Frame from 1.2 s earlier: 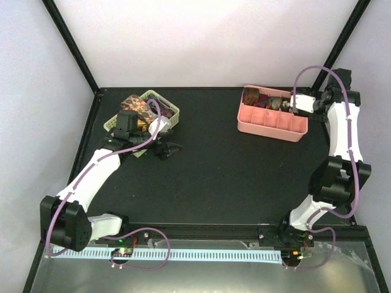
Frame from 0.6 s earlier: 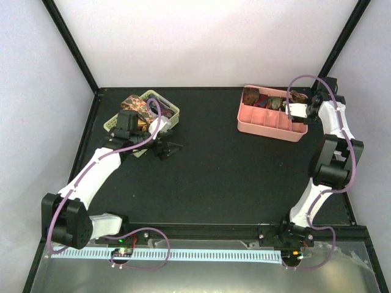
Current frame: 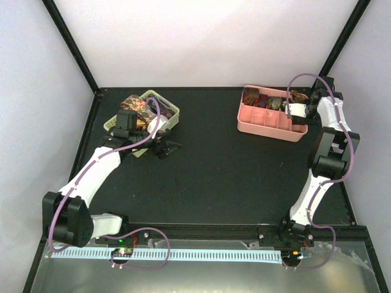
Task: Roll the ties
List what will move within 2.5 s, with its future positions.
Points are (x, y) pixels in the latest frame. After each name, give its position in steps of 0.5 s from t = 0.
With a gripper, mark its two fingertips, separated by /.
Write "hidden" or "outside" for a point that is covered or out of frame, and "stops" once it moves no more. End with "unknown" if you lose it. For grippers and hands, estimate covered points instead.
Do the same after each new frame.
robot's left gripper: (170, 131)/(181, 147) (171, 132)/(181, 146) (171, 132)/(181, 146) (167, 130)/(178, 143) (143, 103)/(161, 117) (158, 117)/(172, 131)
robot's right gripper: (304, 119)/(304, 118) (302, 124)/(302, 123) (301, 127)/(301, 119) (307, 118)/(310, 103) (305, 88)/(323, 64) (273, 118)/(294, 104)

